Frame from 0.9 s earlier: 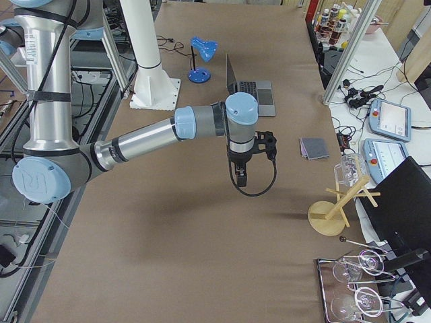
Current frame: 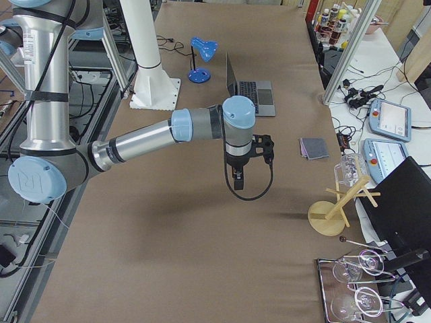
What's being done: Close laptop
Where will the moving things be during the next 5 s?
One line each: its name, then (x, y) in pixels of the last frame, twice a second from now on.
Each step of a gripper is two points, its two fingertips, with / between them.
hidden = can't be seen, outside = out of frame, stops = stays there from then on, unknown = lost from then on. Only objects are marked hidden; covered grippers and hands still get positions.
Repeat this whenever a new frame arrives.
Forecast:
robot's left gripper: outside outside outside outside outside/(239, 1) (231, 18)/(231, 18) (223, 36)/(223, 36) (223, 48)/(223, 48) (223, 54)/(223, 54) (222, 56)/(222, 56) (224, 58)/(224, 58)
robot's right gripper: (236, 164)/(238, 187) (235, 165)/(238, 187) (236, 165)/(238, 187) (236, 150)/(237, 171) (233, 126)/(233, 139) (224, 102)/(224, 103) (211, 85)/(211, 85) (213, 86)/(213, 86) (217, 87)/(217, 87) (219, 87)/(219, 87) (224, 87)/(224, 87)

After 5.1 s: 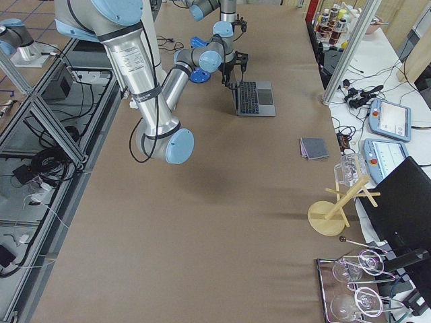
grey laptop: (249, 91) (250, 91) (252, 91) (254, 93) (255, 94) stops
robot's left gripper: (226, 58)/(226, 58) (236, 56)/(236, 56) (248, 59)/(248, 59) (257, 64)/(257, 64) (263, 69)/(263, 69) (266, 74)/(266, 74) (268, 77)/(268, 77) (268, 77)/(268, 77) (266, 53)/(266, 53) (260, 18)/(260, 18) outside
robot's right gripper: (227, 86)/(227, 86) (237, 84)/(237, 84) (249, 87)/(249, 87) (263, 92)/(263, 92) (269, 99)/(269, 99) (270, 103)/(270, 103) (269, 106)/(269, 106) (270, 106)/(270, 106) (277, 111)/(277, 111) (268, 130)/(268, 130) (254, 162)/(254, 162)

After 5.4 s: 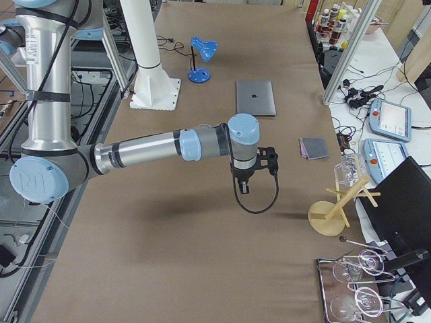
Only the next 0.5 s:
robot's right gripper: (242, 188)/(242, 190) (234, 191)/(236, 207)

